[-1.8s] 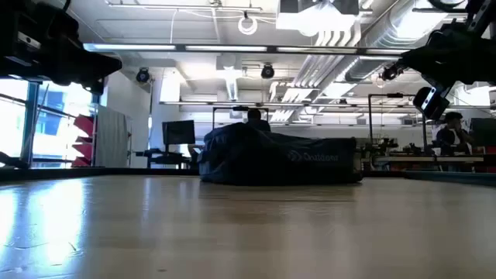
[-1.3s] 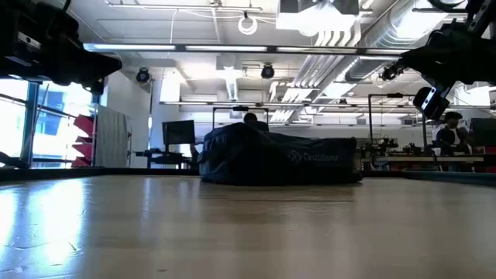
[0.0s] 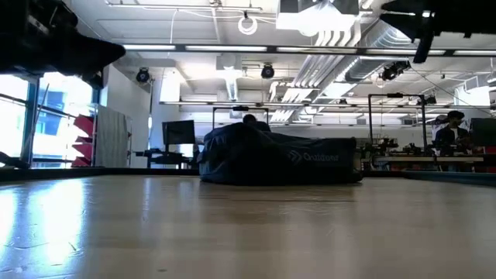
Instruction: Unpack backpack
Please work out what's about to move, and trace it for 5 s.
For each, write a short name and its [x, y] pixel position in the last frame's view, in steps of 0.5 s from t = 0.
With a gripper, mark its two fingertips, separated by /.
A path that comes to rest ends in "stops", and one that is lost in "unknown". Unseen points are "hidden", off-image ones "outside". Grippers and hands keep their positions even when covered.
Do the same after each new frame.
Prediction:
dark navy backpack: [281, 155] [281, 155] [281, 155] [279, 155] [271, 152] [257, 141] [247, 153] [245, 153] [231, 156] [224, 139] [217, 120]
robot's left gripper: [124, 40]/[124, 40] [132, 44]/[132, 44] [132, 53]/[132, 53] [132, 50]/[132, 50] [133, 54]/[133, 54] [136, 55]/[136, 55] [143, 64]/[143, 64] [144, 76]/[144, 76] [144, 71]/[144, 71] [141, 67]/[141, 67] [140, 66]/[140, 66]
robot's right gripper: [379, 9]/[378, 16] [328, 33]/[329, 35] [321, 121]/[315, 121] [321, 170]/[315, 168] [307, 171]/[307, 171] [273, 80]/[273, 80] [232, 37]/[232, 37] [303, 90]/[291, 95] [298, 173]/[284, 159] [253, 116]/[253, 116] [239, 45]/[239, 45]

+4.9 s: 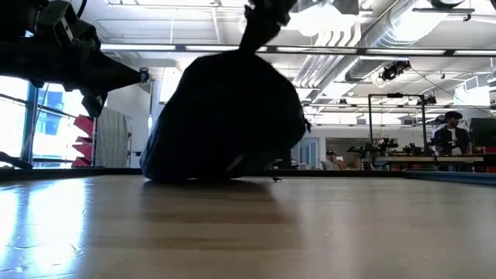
dark navy backpack: [223, 119] [191, 127] [159, 136] [145, 140] [144, 141] [144, 141] [144, 142] [145, 144] [145, 145] stops
robot's left gripper: [140, 66]/[140, 66] [140, 66]/[140, 66] [141, 72]/[141, 72] [140, 75]/[140, 75] outside outside [164, 58]/[146, 52] [195, 65]/[179, 72] [155, 104]/[136, 113] [154, 83]/[150, 88] [140, 72]/[129, 81]
robot's right gripper: [239, 58]/[239, 58] outside [103, 34]/[103, 34] [93, 34]/[95, 44] [240, 62]/[215, 73] [260, 149]/[249, 147] [236, 113]/[236, 113] [225, 110]/[228, 111] [217, 109]/[224, 113] [172, 126]/[187, 129] [174, 118]/[189, 121]

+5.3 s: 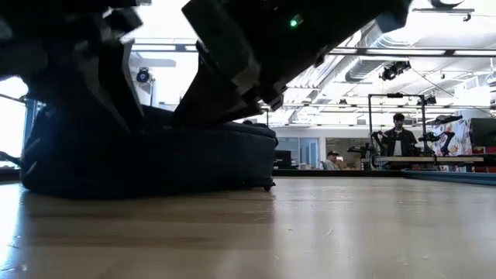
robot's left gripper: [138, 109]/[128, 121] [131, 121]/[130, 121] [131, 68]/[131, 68] [133, 71]/[133, 71] [124, 92]/[122, 94] [158, 67]/[143, 80] [171, 117]/[164, 129] [151, 129]/[149, 132] [149, 126]/[148, 127] [160, 109]/[160, 110] [159, 97]/[159, 98]
robot's right gripper: [174, 123]/[189, 124] [160, 131]/[175, 136] [157, 117]/[174, 123] [167, 175]/[176, 176] [174, 106]/[174, 106] [175, 86]/[175, 86] [177, 86]/[177, 86] [190, 108]/[190, 108] [183, 110]/[192, 112] [150, 117]/[171, 130] [157, 98]/[173, 116]

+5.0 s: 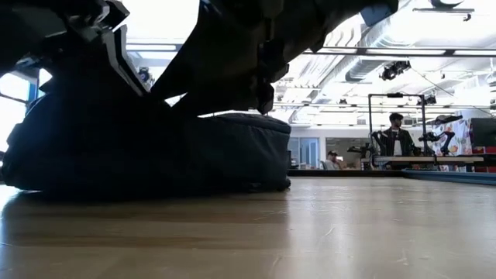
dark navy backpack: [146, 147] [160, 144] [159, 144] [154, 145] [150, 143] [147, 145] [157, 149] [194, 147] [233, 140] [233, 139] [210, 135]
robot's left gripper: [159, 97]/[159, 98] [162, 91]/[162, 91] [161, 92]/[161, 93] [156, 95]/[156, 96] [166, 88]/[165, 89] [148, 94]/[147, 95] [106, 104]/[104, 106] [106, 98]/[100, 110] [145, 29]/[137, 46] [222, 77]/[211, 97] [193, 71]/[193, 72]
robot's right gripper: [157, 98]/[173, 116] [180, 58]/[189, 86] [160, 128]/[178, 136] [163, 127]/[180, 132] [153, 105]/[169, 111] [186, 120]/[186, 120] [299, 156]/[299, 156] [255, 124]/[255, 124] [234, 107]/[234, 107] [231, 104]/[231, 104] [274, 127]/[274, 127]

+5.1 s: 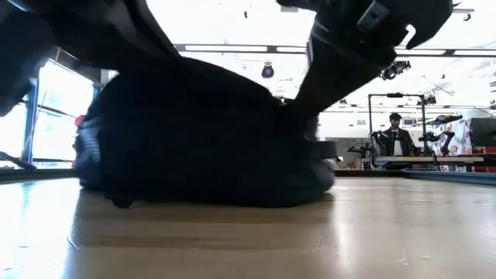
dark navy backpack: [205, 135] [186, 130] [136, 122] [130, 120] [129, 123] [129, 133] [128, 130] [124, 121] [123, 121] [154, 129] [162, 133]
robot's left gripper: [181, 57]/[181, 57] outside outside outside outside [233, 53]/[227, 65] [210, 42]/[210, 42] outside outside outside outside
robot's right gripper: [288, 129]/[288, 129] [341, 142]/[341, 142] [279, 109]/[279, 109] [259, 104]/[259, 104] [256, 102]/[256, 102] [255, 102]/[255, 102] [266, 112]/[266, 112] [289, 135]/[289, 135] [272, 147]/[272, 147] [277, 147]/[278, 146] [295, 121]/[299, 113]

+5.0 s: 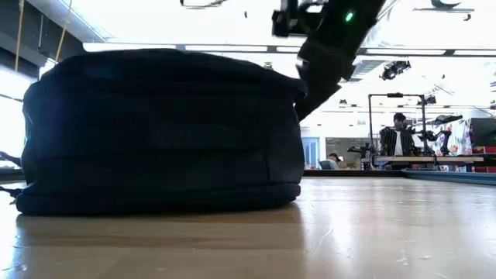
dark navy backpack: [162, 133] [162, 138] [164, 120] [163, 137] [163, 142] [164, 144] [174, 147] [180, 150] [174, 153] [188, 155] [190, 157]
robot's left gripper: outside [161, 73]/[136, 91] outside [181, 47]/[181, 47] [170, 114]/[173, 121] [160, 73]/[160, 77] [110, 120]/[106, 124] [133, 128]/[131, 131] [92, 85]/[91, 85] [83, 141]/[83, 141] [105, 133]/[105, 133]
robot's right gripper: [295, 121]/[299, 113] [307, 69]/[311, 69] [327, 19]/[319, 34] [242, 60]/[245, 70] [241, 84]/[245, 90] [228, 57]/[236, 66] [203, 92]/[218, 118] [188, 118]/[210, 152] [191, 125]/[213, 156] [187, 133]/[210, 166] [176, 128]/[190, 150]

